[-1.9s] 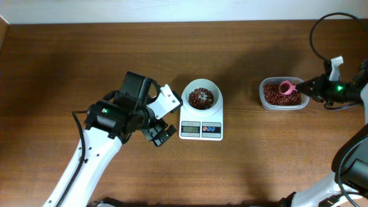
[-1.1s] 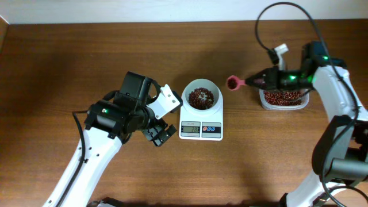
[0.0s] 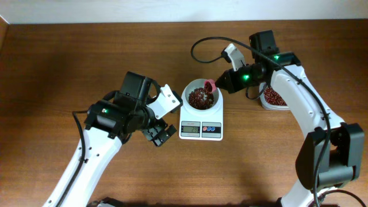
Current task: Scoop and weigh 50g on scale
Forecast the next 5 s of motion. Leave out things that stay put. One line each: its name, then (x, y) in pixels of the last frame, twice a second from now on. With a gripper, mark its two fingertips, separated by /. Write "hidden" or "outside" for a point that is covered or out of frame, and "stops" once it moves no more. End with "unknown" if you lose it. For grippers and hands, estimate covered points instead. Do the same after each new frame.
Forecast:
pink measuring scoop: (216, 85) (214, 86) (211, 88) (223, 79) (239, 69) (281, 69) (288, 91) (284, 94) (281, 95) (288, 91) (293, 83)
robot's right gripper: (217, 84)/(217, 84) (216, 89)/(216, 89) (214, 87)/(214, 87) (210, 89)/(210, 89) (225, 77)/(225, 77) (281, 69)/(281, 69) (286, 88)/(286, 88) (286, 95)/(287, 95) (274, 95)/(274, 95) (290, 88)/(290, 88) (297, 83)/(297, 83)

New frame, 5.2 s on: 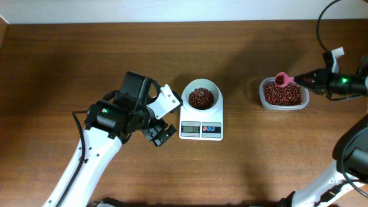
pink measuring scoop: (291, 79) (240, 78) (213, 90) (211, 88) (210, 86) (209, 83) (209, 78) (291, 72) (303, 79) (293, 90) (293, 89)
robot's right gripper: (294, 79)/(294, 79) (245, 77)/(245, 77) (215, 88)/(215, 88) (213, 87)/(213, 86) (210, 88)/(211, 88) (210, 83)/(210, 83) (207, 82)/(207, 82) (296, 64)/(297, 64) (290, 85)/(290, 85) (282, 92)/(282, 92) (293, 87)/(293, 87)

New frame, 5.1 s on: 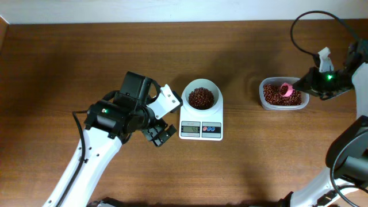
pink measuring scoop: (294, 88) (277, 84) (260, 81) (245, 79) (233, 80) (220, 80) (220, 80) (219, 80) (216, 82) (219, 82) (221, 82)
robot's right gripper: (294, 86)/(294, 86) (303, 88)/(303, 88) (286, 79)/(286, 79) (225, 82)/(225, 82) (222, 78)/(222, 78) stops

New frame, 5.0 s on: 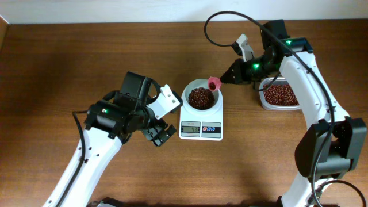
pink measuring scoop: (221, 82) (222, 83) (221, 84) (219, 84) (230, 81) (280, 85) (281, 88) (289, 87) (304, 80) (308, 105) (294, 133)
robot's right gripper: (222, 79)/(222, 79) (222, 82)/(222, 82) (222, 82)/(222, 82) (220, 82)/(220, 82) (232, 76)/(232, 76) (288, 86)/(288, 86) (277, 87)/(277, 87) (277, 86)/(277, 86) (293, 79)/(293, 79) (338, 97)/(338, 98) (270, 138)/(270, 138)

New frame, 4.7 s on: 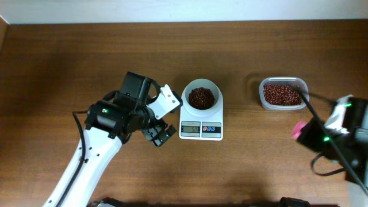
pink measuring scoop: (304, 132) (285, 135) (267, 137) (272, 145) stops
robot's right gripper: (302, 130)/(302, 130) (265, 134)/(266, 135) (262, 141)/(270, 152) (270, 130)/(288, 151) (284, 121)/(305, 141) (291, 131)/(316, 148) (286, 126)/(312, 133) (279, 121)/(304, 126) (276, 119)/(304, 121) (269, 124)/(298, 124) (269, 124)/(298, 124)

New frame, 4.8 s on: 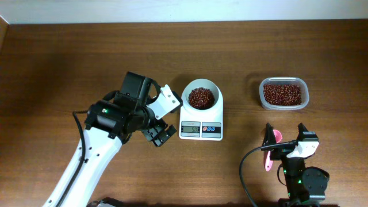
robot's left gripper: (155, 108)/(174, 132) (155, 108)/(174, 132) (155, 108)/(174, 132) (155, 108)/(174, 132) (134, 136)/(157, 158) (100, 153)/(134, 171) (75, 176)/(116, 182) (69, 197)/(112, 201) (81, 142)/(121, 146) (98, 121)/(132, 124) (103, 123)/(135, 125)

